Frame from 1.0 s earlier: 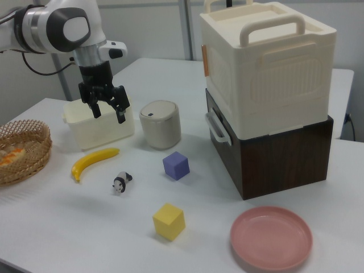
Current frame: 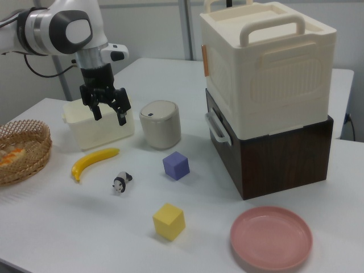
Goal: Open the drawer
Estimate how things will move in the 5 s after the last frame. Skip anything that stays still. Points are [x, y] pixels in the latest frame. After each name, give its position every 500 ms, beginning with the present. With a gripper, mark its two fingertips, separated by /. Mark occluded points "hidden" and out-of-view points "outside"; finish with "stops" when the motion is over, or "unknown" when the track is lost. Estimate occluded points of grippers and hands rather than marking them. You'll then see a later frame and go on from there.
wooden drawer with white handle: [260, 118] [260, 118] [260, 118] [260, 118] [260, 118] [260, 118] [260, 118] [260, 119] [256, 120] [249, 122] [243, 124]
gripper: [123, 124]/[100, 120] [125, 124]/[100, 122] [134, 116]/[107, 119] [166, 108]/[140, 116] [195, 116]/[172, 128] [215, 114]/[193, 128] [219, 119]/[199, 134] [218, 122]/[203, 134] [214, 131]/[207, 137] [203, 130]/[198, 134] [181, 128]/[176, 131]

